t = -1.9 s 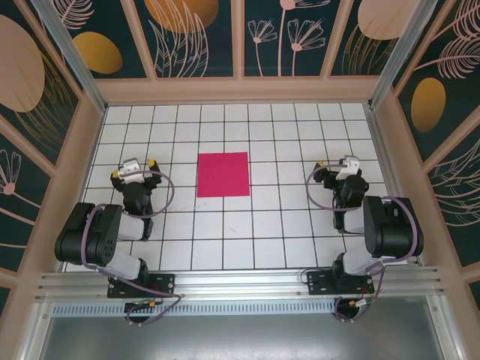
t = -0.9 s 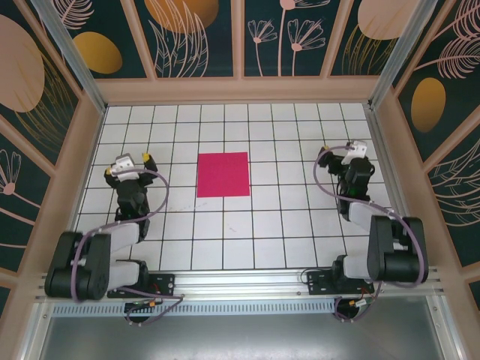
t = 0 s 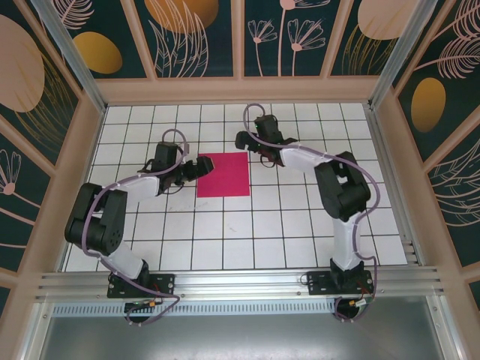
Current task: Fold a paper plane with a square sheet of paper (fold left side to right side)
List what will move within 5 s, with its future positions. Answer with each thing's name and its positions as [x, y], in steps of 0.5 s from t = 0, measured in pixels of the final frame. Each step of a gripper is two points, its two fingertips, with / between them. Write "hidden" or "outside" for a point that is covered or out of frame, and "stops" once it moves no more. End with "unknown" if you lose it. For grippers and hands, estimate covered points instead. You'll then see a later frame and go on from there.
red square paper sheet: [223, 175] [223, 175] [223, 175] [223, 174] [224, 174] [229, 175] [248, 162] [266, 148] [264, 153] [261, 158] [257, 166]
robot's left gripper: [194, 174]/[211, 166] [203, 184]/[220, 177] [203, 184]/[220, 177] [203, 184]/[220, 177] [202, 184]/[220, 176] [190, 169]/[210, 162] [200, 153]/[217, 150] [218, 136]/[225, 144] [234, 144]/[238, 154] [238, 151]/[238, 151] [234, 180]/[234, 180]
robot's right gripper: [241, 139]/[264, 143] [231, 146]/[252, 149] [228, 151]/[249, 153] [224, 156]/[244, 156] [221, 166]/[231, 165] [232, 168]/[238, 168] [265, 143]/[268, 142] [271, 143]/[272, 141] [265, 148]/[265, 145] [266, 147]/[270, 142] [285, 148]/[302, 149]

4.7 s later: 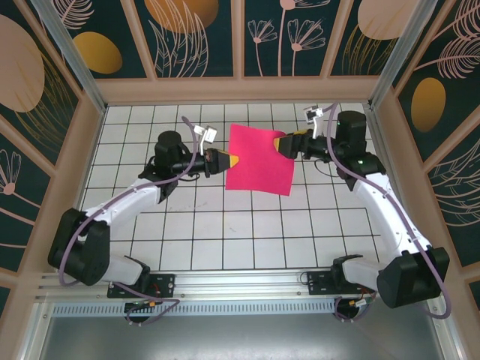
red square paper sheet: [260, 160] [255, 171] [249, 182] [249, 184] [251, 183] [252, 183] [256, 184] stops
robot's left gripper: [237, 159]/[237, 159] [231, 184]/[231, 184] [230, 182]/[230, 182] [230, 182]/[234, 180] [233, 178]/[241, 174] [235, 176]/[243, 171] [241, 180]/[250, 175] stops
robot's right gripper: [275, 141]/[287, 137] [280, 159]/[292, 162] [262, 172]/[270, 176] [261, 177]/[269, 181] [261, 178]/[269, 181] [261, 178]/[269, 181] [261, 178]/[269, 181] [262, 175]/[270, 179] [257, 165]/[263, 169] [248, 166]/[254, 170] [251, 168]/[251, 168]

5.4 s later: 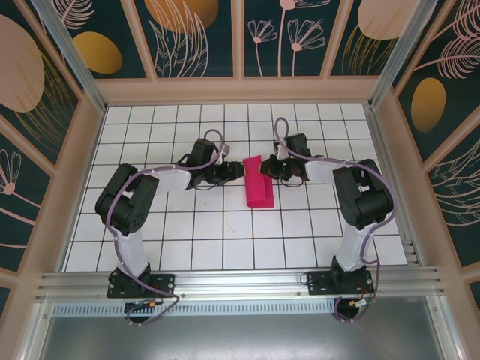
robot's left gripper: [236, 177]/[245, 173] [243, 178]/[253, 175] [242, 180]/[252, 177] [244, 180]/[253, 177] [244, 180]/[254, 178] stops
robot's right gripper: [260, 171]/[260, 171] [263, 173]/[263, 173] [265, 174]/[266, 174] [264, 172]/[272, 175] [280, 169]/[290, 173] [281, 170]/[291, 174] [279, 171]/[288, 175] [276, 171]/[286, 175] [272, 174]/[282, 178] [270, 177]/[276, 179] [266, 179]/[270, 180]

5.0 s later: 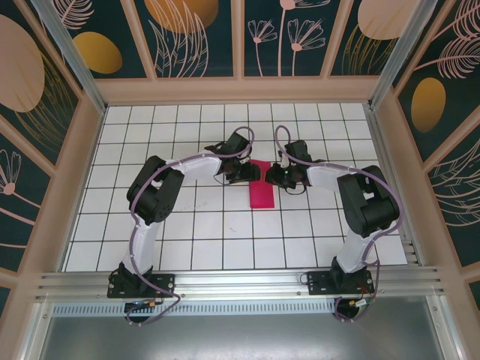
robot's left gripper: [244, 180]/[257, 179] [244, 180]/[257, 179] [244, 180]/[257, 179] [244, 180]/[257, 179] [243, 179]/[258, 178] [246, 174]/[257, 173] [255, 175]/[264, 173] [250, 179]/[260, 177] stops

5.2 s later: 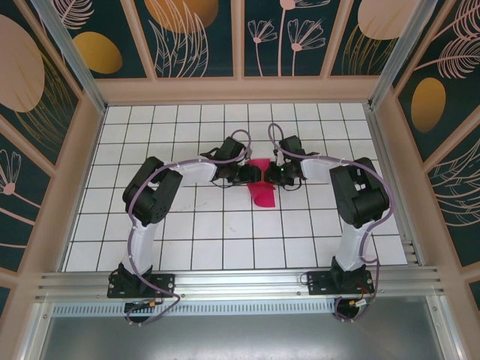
robot's left gripper: [249, 180]/[259, 179] [249, 181]/[259, 180] [252, 185]/[261, 183] [252, 189]/[262, 188] [252, 190]/[261, 189] [250, 182]/[258, 179] [248, 180]/[257, 177] [246, 175]/[256, 171] [244, 165]/[254, 160] [235, 152]/[245, 148] [252, 167]/[261, 164]

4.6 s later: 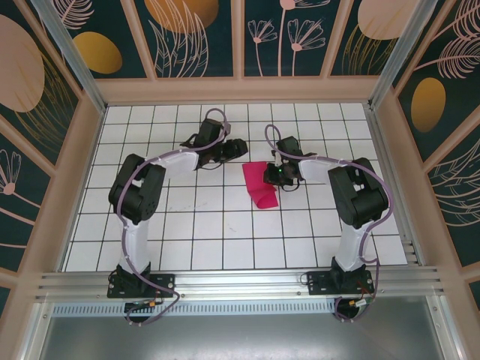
robot's left gripper: [236, 154]/[246, 150] [251, 171]/[260, 168] stops
robot's right gripper: [266, 181]/[268, 181] [266, 181]/[268, 181] [267, 179]/[272, 180] [256, 175]/[261, 175] [248, 191]/[252, 191] [248, 200]/[252, 200] [248, 200]/[253, 200] [249, 201]/[253, 200] [266, 174]/[270, 174] [264, 164]/[265, 165] [261, 168]/[262, 168]

